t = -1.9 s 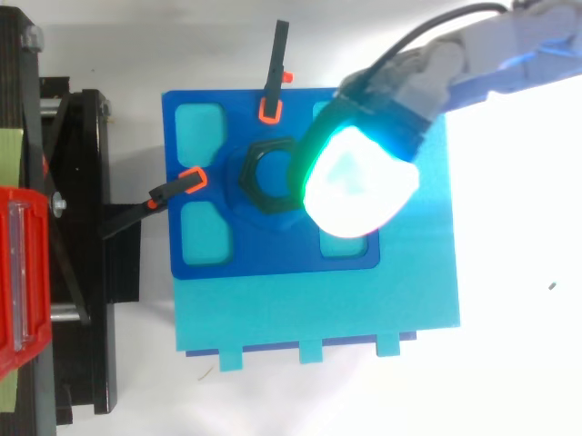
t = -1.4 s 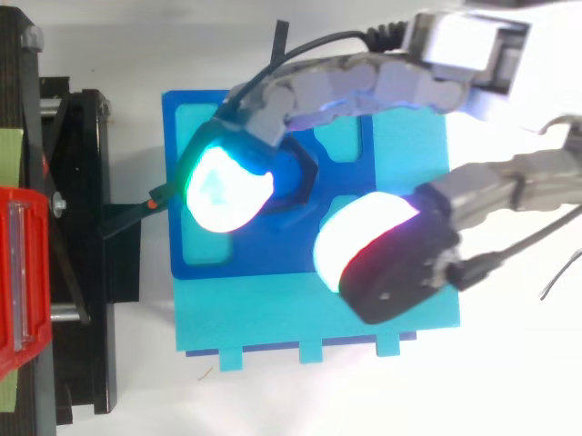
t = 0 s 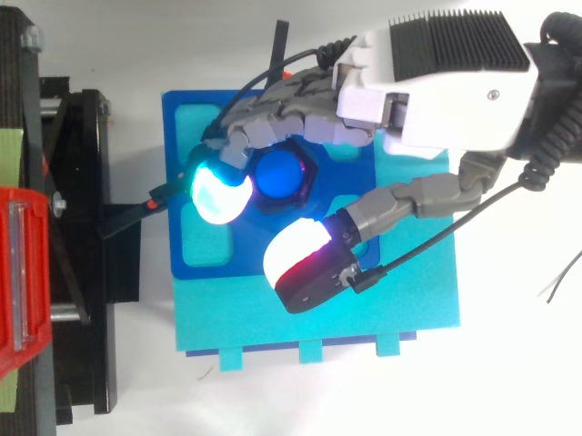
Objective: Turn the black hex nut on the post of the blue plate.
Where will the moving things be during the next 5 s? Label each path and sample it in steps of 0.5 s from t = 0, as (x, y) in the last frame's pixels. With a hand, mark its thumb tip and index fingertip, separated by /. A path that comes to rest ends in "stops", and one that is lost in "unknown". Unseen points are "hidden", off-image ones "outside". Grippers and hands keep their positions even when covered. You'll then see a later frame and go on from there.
black hex nut: (278, 175) (278, 175) (278, 175) (278, 175) (278, 175) (278, 175) (279, 175) (279, 175) (280, 175) (281, 172) (279, 160)
five-fingered robot hand: (278, 263)/(218, 207) (280, 243)/(223, 189) (287, 234)/(226, 181) (300, 207)/(234, 159) (300, 185)/(231, 136) (274, 187)/(198, 130) (275, 207)/(200, 147) (282, 231)/(211, 170) (290, 254)/(222, 193) (303, 232)/(224, 177) (317, 186)/(236, 131)

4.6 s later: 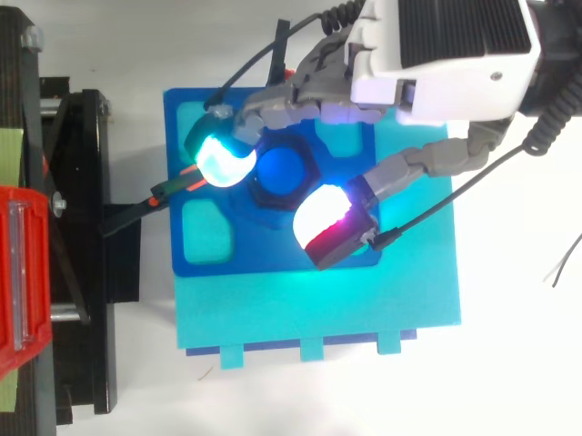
black hex nut: (281, 172) (278, 157) (278, 175) stops
five-fingered robot hand: (306, 225)/(224, 172) (320, 176)/(239, 121) (307, 187)/(233, 108) (294, 221)/(217, 136) (285, 247)/(210, 160) (284, 261)/(216, 177) (289, 253)/(222, 174) (299, 222)/(236, 147) (298, 202)/(240, 124) (280, 228)/(218, 143) (269, 262)/(208, 173)

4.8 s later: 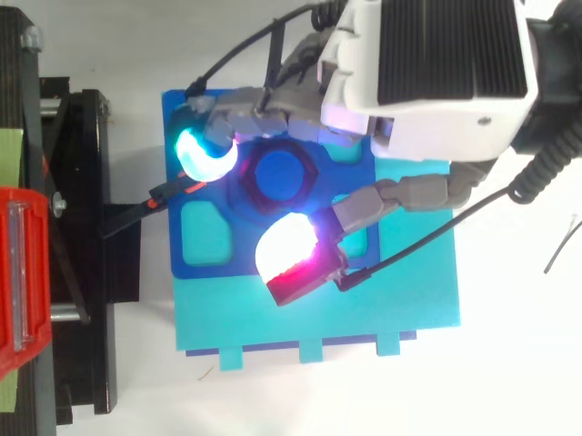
five-fingered robot hand: (269, 256)/(205, 166) (269, 271)/(213, 183) (280, 256)/(221, 174) (293, 222)/(239, 143) (283, 207)/(226, 121) (255, 216)/(203, 129) (252, 245)/(203, 155) (258, 257)/(208, 165) (265, 263)/(213, 169) (272, 267)/(218, 171) (272, 269)/(211, 178)

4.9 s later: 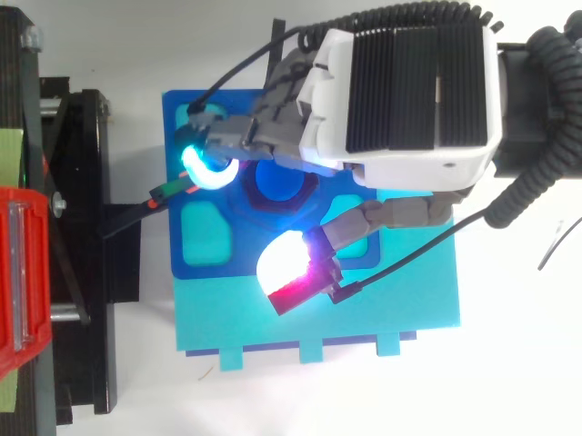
five-fingered robot hand: (270, 269)/(211, 176) (278, 268)/(211, 184) (289, 261)/(217, 179) (301, 254)/(223, 173) (314, 229)/(237, 149) (308, 241)/(229, 154) (267, 283)/(175, 186) (278, 279)/(192, 188) (288, 275)/(209, 190) (292, 263)/(217, 182) (298, 253)/(224, 174)

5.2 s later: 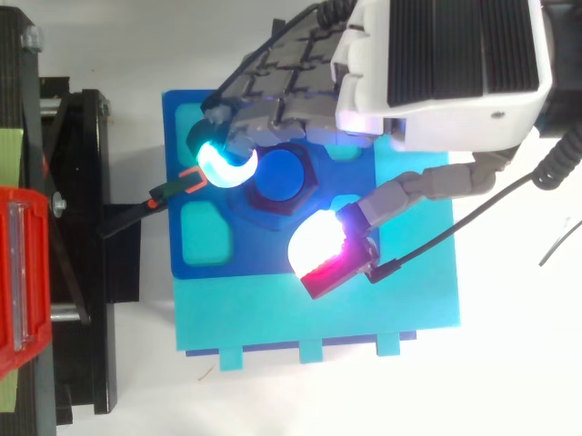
five-fingered robot hand: (302, 251)/(227, 173) (313, 236)/(236, 161) (326, 210)/(248, 138) (318, 207)/(235, 132) (290, 230)/(208, 151) (286, 253)/(211, 173) (294, 257)/(223, 180) (306, 243)/(229, 167) (326, 203)/(250, 133) (298, 223)/(224, 147) (275, 246)/(205, 166)

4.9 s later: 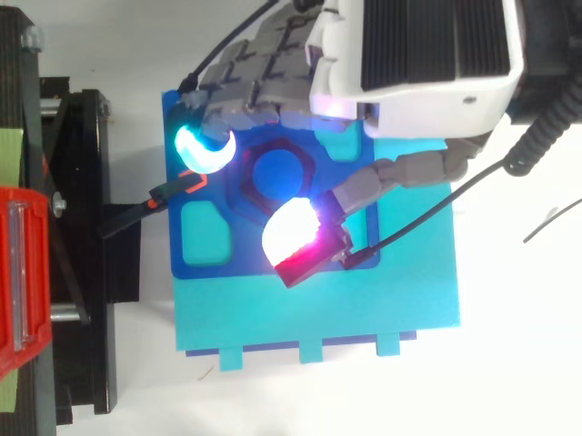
five-fingered robot hand: (276, 239)/(204, 159) (276, 265)/(210, 186) (286, 256)/(222, 180) (295, 238)/(229, 165) (304, 217)/(236, 147) (303, 208)/(234, 140) (282, 236)/(207, 160) (274, 268)/(204, 188) (275, 271)/(211, 193) (282, 256)/(220, 181) (293, 237)/(229, 166)

